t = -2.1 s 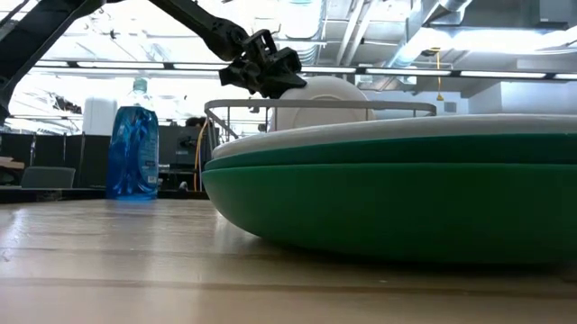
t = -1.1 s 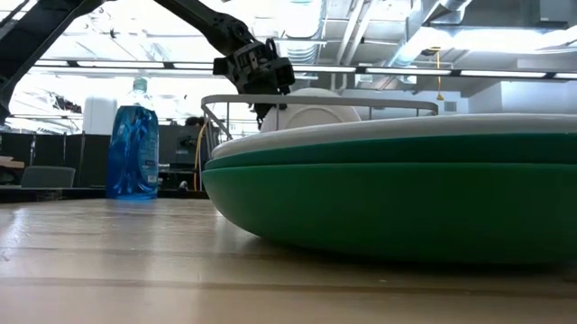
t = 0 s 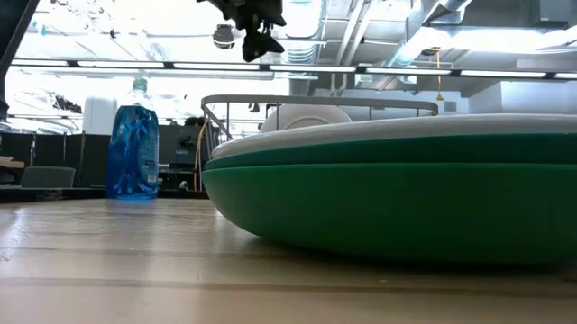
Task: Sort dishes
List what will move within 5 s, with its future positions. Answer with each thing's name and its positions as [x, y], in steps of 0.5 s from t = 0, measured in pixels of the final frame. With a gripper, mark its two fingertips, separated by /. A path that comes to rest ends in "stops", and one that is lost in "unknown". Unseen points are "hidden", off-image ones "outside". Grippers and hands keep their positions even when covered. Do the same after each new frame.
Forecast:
left gripper: [248, 61]/[283, 50] [240, 22]/[290, 11] outside outside outside [198, 73]/[242, 41] [184, 92]/[243, 56] [171, 112]/[245, 71] [163, 130]/[246, 89] [182, 144]/[250, 116] [213, 147]/[277, 119]

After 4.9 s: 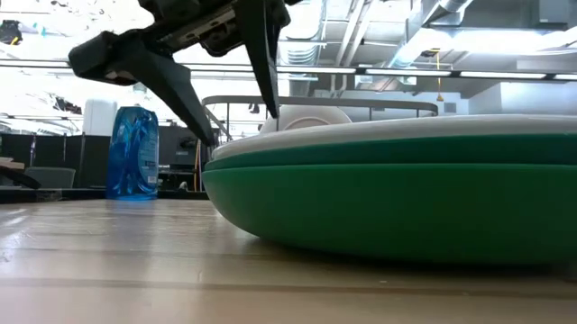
white ceramic plate: [419, 144] [419, 144] [460, 139] [476, 138] stops
teal plate: [417, 167] [417, 167] [454, 168] [469, 168] stops
green plate: [415, 211] [415, 211] [452, 213] [467, 214] stops
left gripper: [212, 146]/[276, 118] [220, 149]/[283, 124] [273, 162]/[342, 133] [295, 167]/[367, 137] [300, 168]/[376, 138] [304, 168]/[381, 136] [303, 168]/[367, 140] [301, 168]/[334, 151] [301, 168]/[316, 158] stops

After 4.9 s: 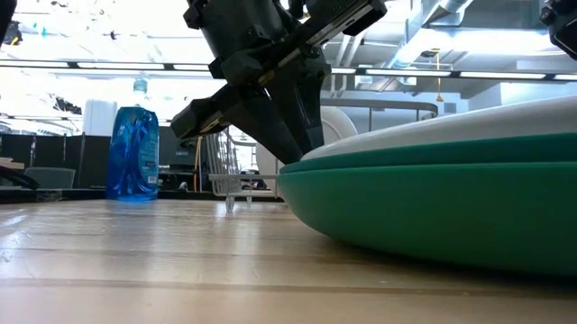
white ceramic plate: [477, 135] [487, 135] [496, 133] [492, 124] [482, 109] [476, 101] [490, 122] [501, 136] [508, 140] [513, 142] [514, 141]
teal plate: [469, 167] [478, 167] [485, 167] [481, 164] [472, 154] [468, 149] [482, 161] [493, 168] [502, 170] [509, 171] [512, 172]
green plate: [467, 214] [476, 215] [483, 215] [480, 216] [471, 217] [466, 217] [480, 215] [492, 214] [500, 213] [507, 213] [510, 213]
left gripper: [301, 168]/[316, 158] [316, 170]/[330, 161] [327, 172]/[341, 163] [322, 170]/[338, 160] [313, 168]/[331, 156] [309, 166]/[329, 154] [321, 168]/[341, 158] [332, 170]/[353, 161] [343, 170]/[366, 159] [355, 169]/[374, 154] [356, 162]/[370, 144]

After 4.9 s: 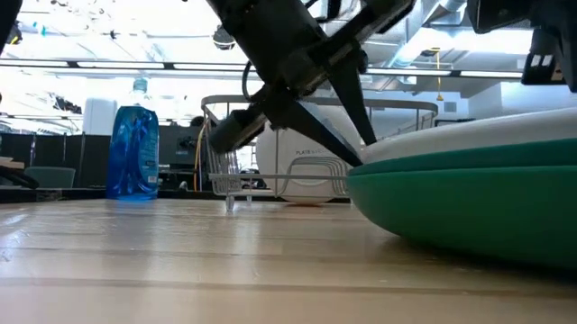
left gripper: [361, 166]/[373, 146] [340, 147]/[355, 136] [346, 155]/[361, 143] [362, 154]/[377, 141] [376, 141]/[394, 130] [369, 154]/[388, 145] [375, 164]/[398, 153] [381, 170]/[410, 156] [383, 170]/[415, 156] [377, 164]/[406, 150] [365, 149]/[388, 136]

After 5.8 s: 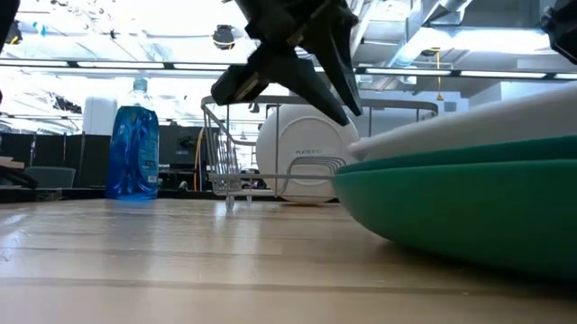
white ceramic plate: [503, 129] [509, 126] [499, 103] [488, 88] [477, 81] [464, 79] [465, 79] [468, 84] [475, 76] [479, 68] [470, 62]
teal plate: [503, 168] [510, 170] [498, 165] [488, 162] [479, 161] [468, 162] [468, 162] [471, 163] stops
green plate: [501, 214] [508, 214] [496, 215] [487, 215] [478, 215] [466, 215] [467, 215] [469, 215] stops
left gripper: [346, 124]/[360, 114] outside outside outside outside outside [482, 38]/[425, 48] [435, 82]/[411, 72] [433, 76]/[421, 59] [446, 48]/[434, 33] [458, 7]/[445, 1]
right gripper: outside [568, 121]/[575, 135] [557, 89]/[569, 104] [552, 72]/[564, 86] outside outside outside outside outside outside outside

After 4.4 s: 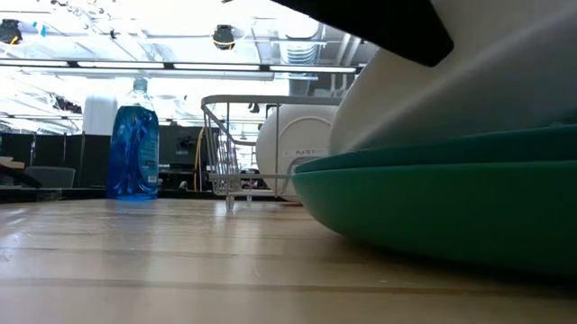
white ceramic plate: [481, 69] [471, 63] [466, 60] [464, 54] [464, 47] [467, 39] [475, 28] [482, 17] [487, 11] hidden hidden
left gripper: [444, 59]/[431, 41] [458, 7]/[445, 1] outside outside outside outside outside outside outside outside outside

